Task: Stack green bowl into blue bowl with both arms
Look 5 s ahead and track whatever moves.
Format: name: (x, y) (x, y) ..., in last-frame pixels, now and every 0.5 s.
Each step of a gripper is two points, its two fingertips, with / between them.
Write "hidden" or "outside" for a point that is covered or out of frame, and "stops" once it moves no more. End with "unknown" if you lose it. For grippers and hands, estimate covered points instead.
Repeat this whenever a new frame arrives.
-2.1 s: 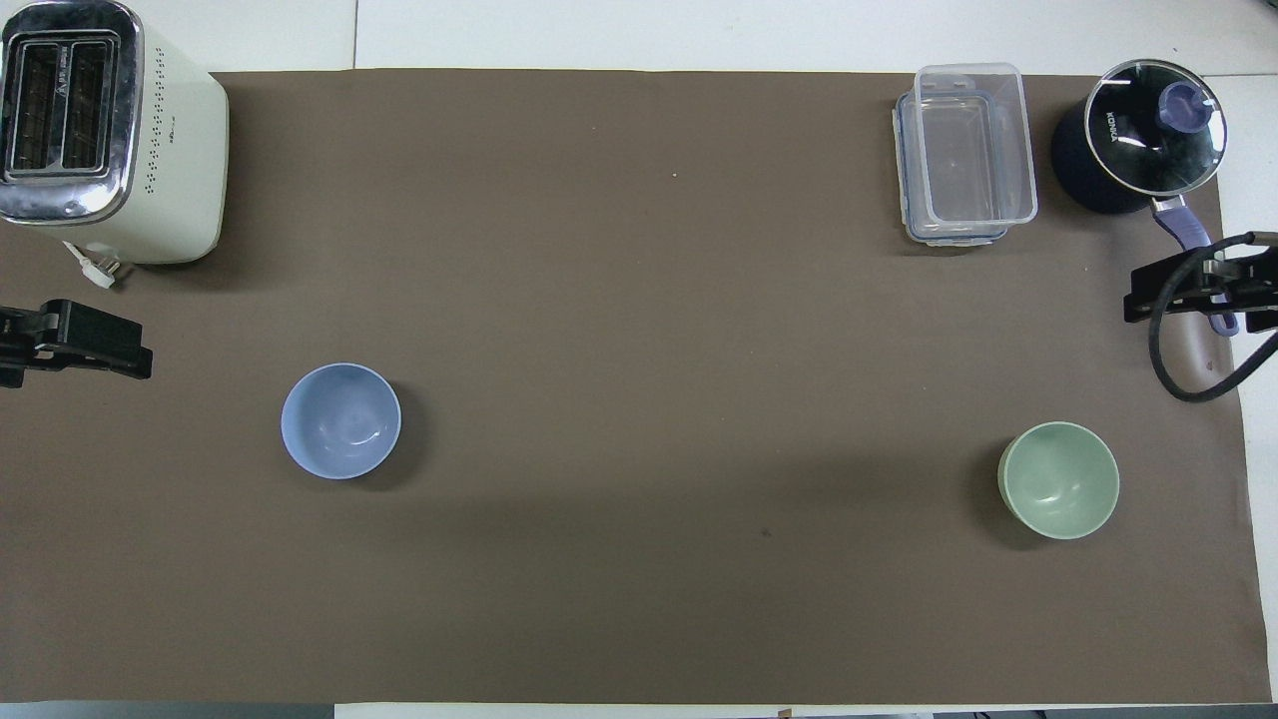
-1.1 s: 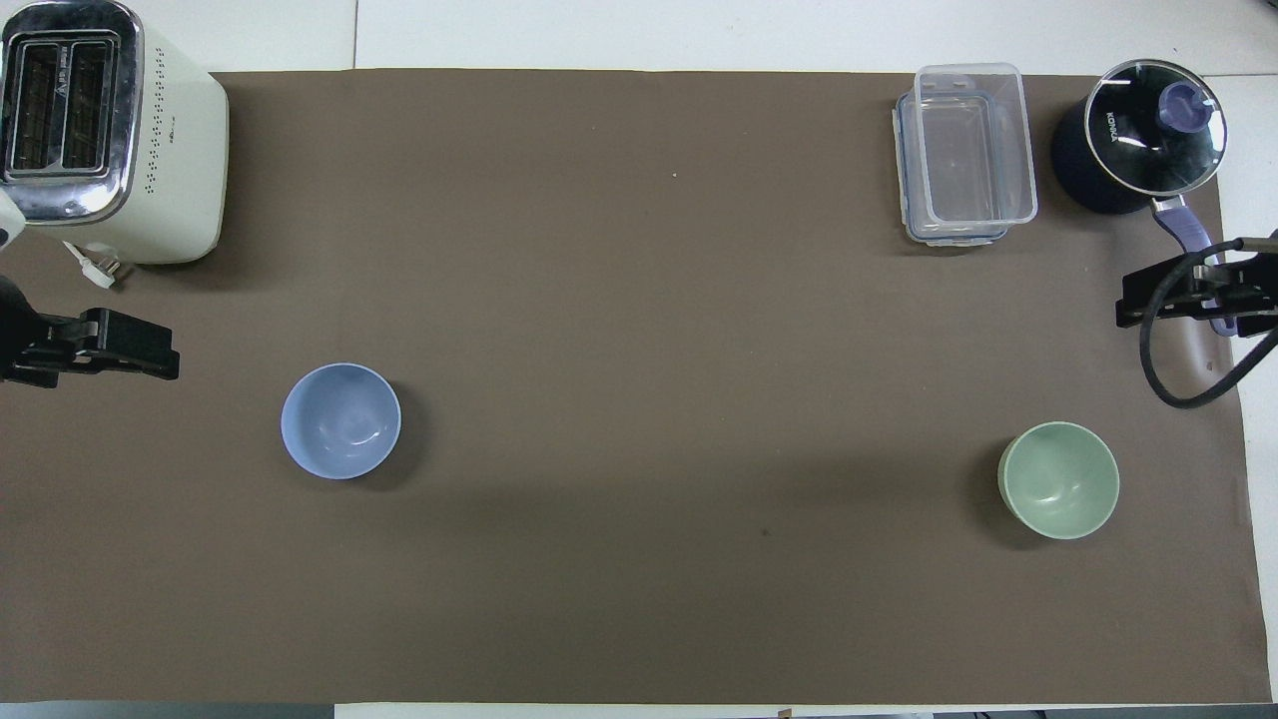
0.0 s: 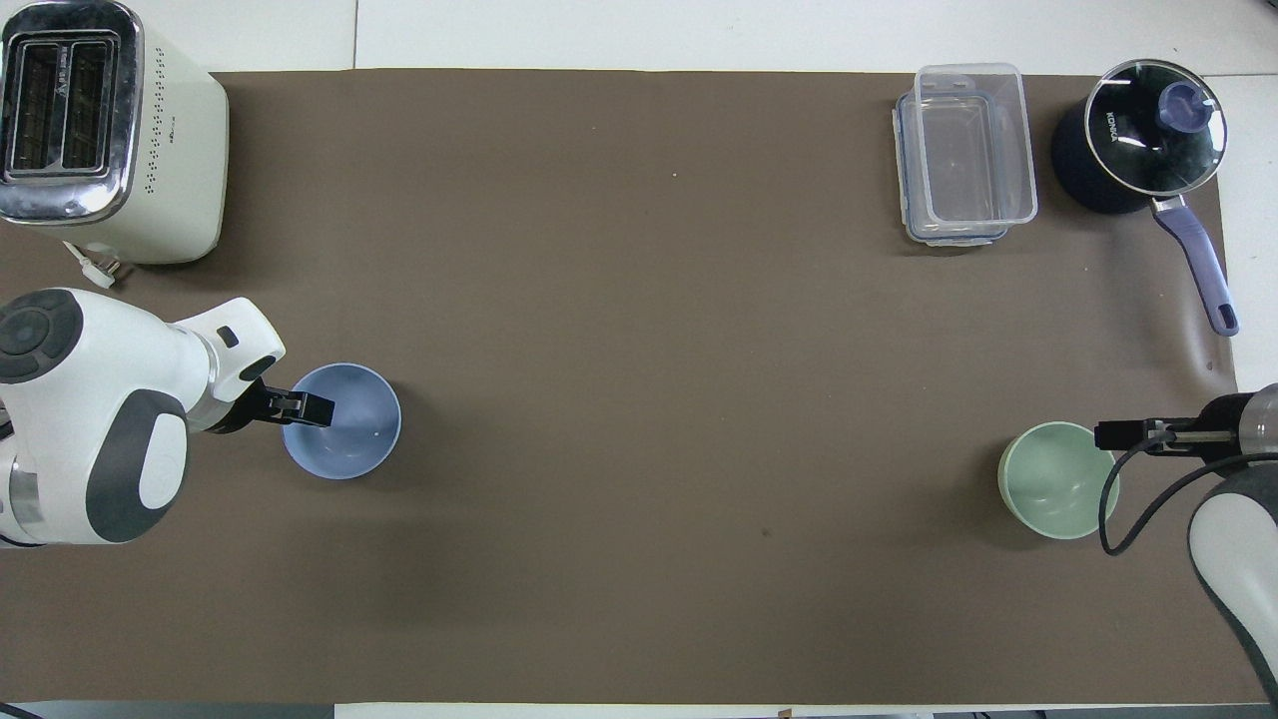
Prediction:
blue bowl: (341, 421) (341, 421) (342, 420) (370, 375) (515, 377) (624, 432) stops
green bowl: (1058, 479) (1058, 479) (1058, 479) (1058, 479) (1058, 479) (1064, 479) (1077, 467) (990, 446) (858, 428) (743, 440) (658, 441)
robot's left gripper: (321, 414)/(247, 407) (329, 417)/(262, 409) (311, 417)/(295, 415) (332, 364)/(327, 363) (540, 413)/(535, 413) (576, 433)/(571, 433) (584, 436)/(579, 435) (610, 432)/(558, 430) (450, 333)/(374, 350) (261, 312)/(170, 327) (183, 359)/(73, 362)
robot's right gripper: (1187, 438)/(1101, 436) (1166, 455)/(1087, 456) (1152, 467)/(1080, 468) (1122, 482)/(1057, 487) (1133, 477)/(1072, 484) (1101, 478)/(1093, 478) (1124, 456)/(1121, 456) (1052, 431)/(1048, 431) (915, 430)/(911, 430) (766, 443)/(762, 443) (704, 441)/(700, 441)

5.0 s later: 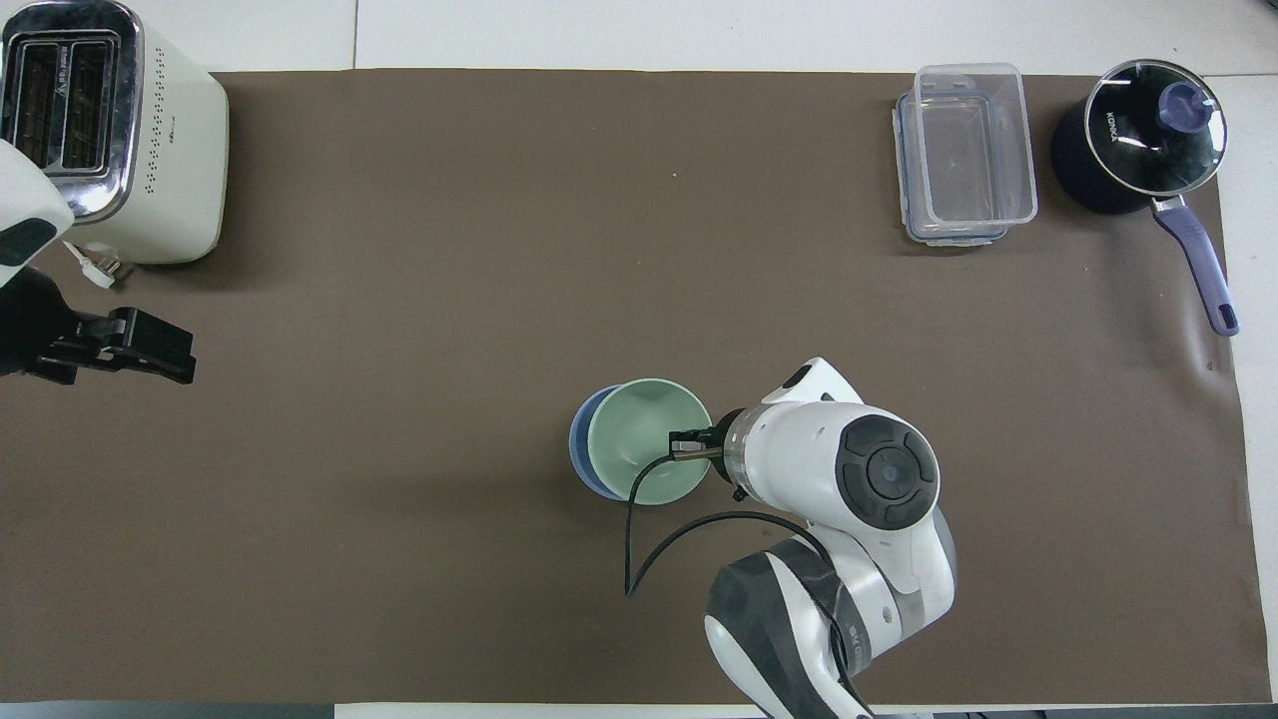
robot's right gripper: (704, 439)/(700, 439) (701, 438)/(697, 438) (685, 436)/(681, 436) (686, 437)/(677, 437) (711, 434)/(647, 438) (849, 398)/(769, 390) (1022, 366)/(933, 352) (1120, 348)/(1024, 333) (1169, 325)/(1062, 313) (1201, 322)/(1087, 313) (1206, 329)/(1093, 319)

